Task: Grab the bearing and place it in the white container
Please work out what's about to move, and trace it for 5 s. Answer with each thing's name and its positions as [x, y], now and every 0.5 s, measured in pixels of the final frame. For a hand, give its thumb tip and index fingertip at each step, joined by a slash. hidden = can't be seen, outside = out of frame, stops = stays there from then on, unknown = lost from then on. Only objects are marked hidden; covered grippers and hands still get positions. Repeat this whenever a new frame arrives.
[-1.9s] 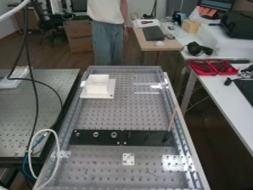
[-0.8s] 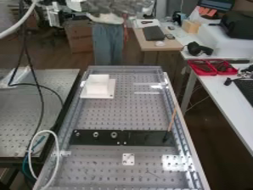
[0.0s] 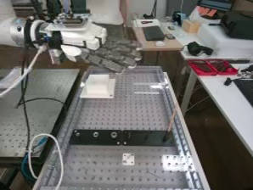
five-fingered robot hand: [117, 48]/[142, 46] [109, 85]/[136, 85] [106, 109]/[132, 112] [104, 121]/[128, 124] [106, 122]/[121, 120] [107, 126]/[117, 123] [108, 130]/[118, 128] [108, 133]/[117, 132] [109, 135]/[117, 134] stops
human hand, black glove on the left: outside [109, 4]/[116, 6] [108, 12]/[115, 16] [108, 16]/[115, 20] [109, 18]/[116, 21] [110, 20]/[116, 23] [112, 23]/[117, 25] [112, 24]/[118, 27] [112, 26]/[117, 28] stops
human hand, bare on the right: outside [124, 38]/[125, 41] [124, 38]/[125, 41] [123, 38]/[124, 42] [119, 39]/[121, 43] [119, 40]/[121, 43] [120, 39]/[121, 42] stops

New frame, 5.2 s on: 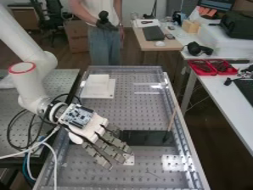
five-fingered robot hand: [110, 136]/[118, 135] [111, 136]/[118, 135] [111, 136]/[117, 135] [111, 136]/[117, 135] [113, 133]/[119, 132] [116, 124]/[123, 123] [110, 103]/[116, 102] [103, 82]/[110, 80] [98, 72]/[105, 70] [96, 72]/[102, 71] [94, 75]/[102, 73]
human hand, black glove on the left: [112, 27]/[117, 29] [113, 27]/[117, 30] [113, 28]/[117, 30] [114, 28]/[118, 30] [114, 25]/[118, 27] [115, 19]/[120, 20] [110, 13]/[115, 14] [106, 8]/[110, 9] [103, 7]/[107, 8] [102, 10]/[106, 11] [100, 12]/[106, 14]
human hand, bare on the right: [121, 39]/[122, 43] [121, 39]/[122, 43] [121, 39]/[122, 43] [121, 39]/[122, 43] [121, 39]/[122, 43] [121, 39]/[123, 43] [122, 39]/[123, 43] [123, 39]/[124, 43] [124, 38]/[125, 41] [127, 35]/[128, 39] [127, 34]/[129, 37]

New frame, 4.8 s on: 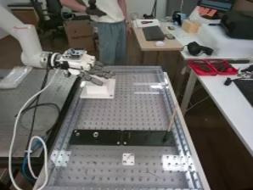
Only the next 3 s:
five-fingered robot hand: [94, 73]/[100, 71] [94, 77]/[104, 74] [95, 71]/[107, 67] [102, 56]/[118, 51] [110, 43]/[130, 36] [113, 37]/[135, 29] [115, 36]/[136, 28]
human hand, black glove on the left: [101, 13]/[106, 14] [100, 11]/[106, 13] [100, 4]/[107, 6] outside outside outside outside
human hand, bare on the right: [127, 34]/[128, 38] [128, 33]/[129, 37] [137, 33]/[143, 34] [144, 33]/[152, 33] [145, 33]/[153, 32] [146, 32]/[154, 32] outside

